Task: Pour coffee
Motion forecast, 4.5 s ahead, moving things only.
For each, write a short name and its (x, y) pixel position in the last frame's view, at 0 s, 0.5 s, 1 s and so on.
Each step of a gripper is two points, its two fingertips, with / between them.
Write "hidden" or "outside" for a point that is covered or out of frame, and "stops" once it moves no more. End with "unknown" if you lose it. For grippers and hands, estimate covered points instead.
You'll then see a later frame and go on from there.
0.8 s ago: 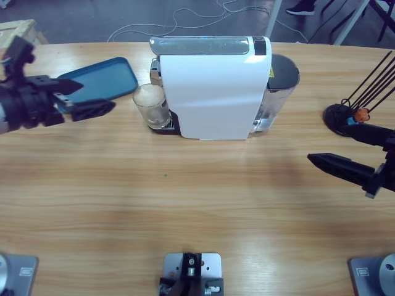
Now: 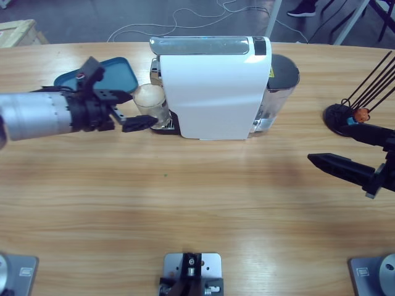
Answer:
clear glass cup: (152, 106) (153, 106) (153, 106) (152, 105) (96, 87) (72, 83) stops
left gripper: (133, 97)/(159, 120) (143, 100)/(166, 121) (146, 98)/(168, 116) (147, 96)/(169, 111) (91, 78)/(115, 87) (67, 73)/(86, 78) (72, 74)/(92, 84) (15, 63)/(42, 75) (49, 101)/(78, 120) (67, 115)/(95, 135)
right gripper: (339, 128)/(307, 156) (342, 127)/(310, 155) (343, 127)/(310, 155) (343, 127)/(310, 155) (344, 126)/(312, 154) (347, 125)/(314, 154) (350, 123)/(317, 153) (351, 123)/(318, 152) (350, 123)/(317, 152) (342, 127)/(310, 156)

